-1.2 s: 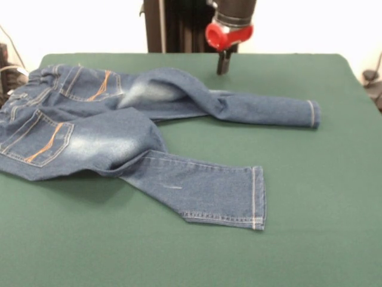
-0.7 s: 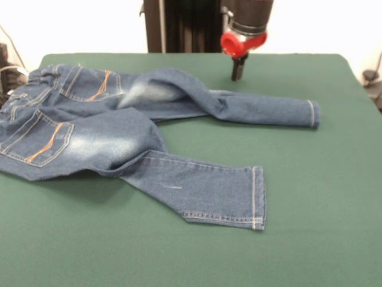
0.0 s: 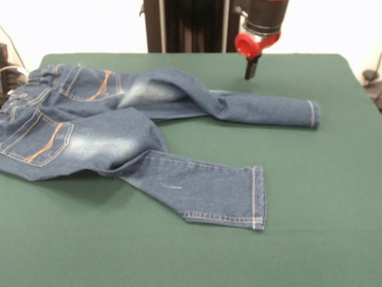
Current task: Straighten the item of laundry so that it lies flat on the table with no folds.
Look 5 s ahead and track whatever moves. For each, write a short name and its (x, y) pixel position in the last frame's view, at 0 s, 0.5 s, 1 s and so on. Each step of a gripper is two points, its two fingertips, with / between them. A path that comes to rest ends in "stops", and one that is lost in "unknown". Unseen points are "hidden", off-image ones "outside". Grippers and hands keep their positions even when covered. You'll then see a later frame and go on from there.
gripper: (252, 76)/(252, 76) (260, 83)/(260, 83) (276, 93)/(276, 93) (286, 103)/(286, 103) (295, 108)/(295, 108) (301, 116)/(301, 116) (285, 144)/(285, 144) (264, 172)/(264, 172) (248, 184)/(248, 184) (229, 189)/(229, 189) (238, 189)/(238, 189)

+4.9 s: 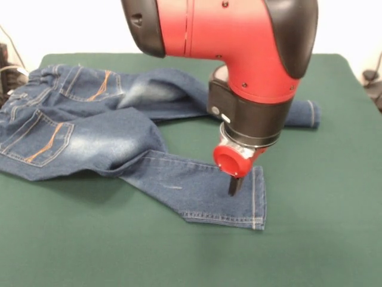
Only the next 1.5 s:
gripper: (238, 189)/(238, 189) (230, 194)/(230, 194) stops

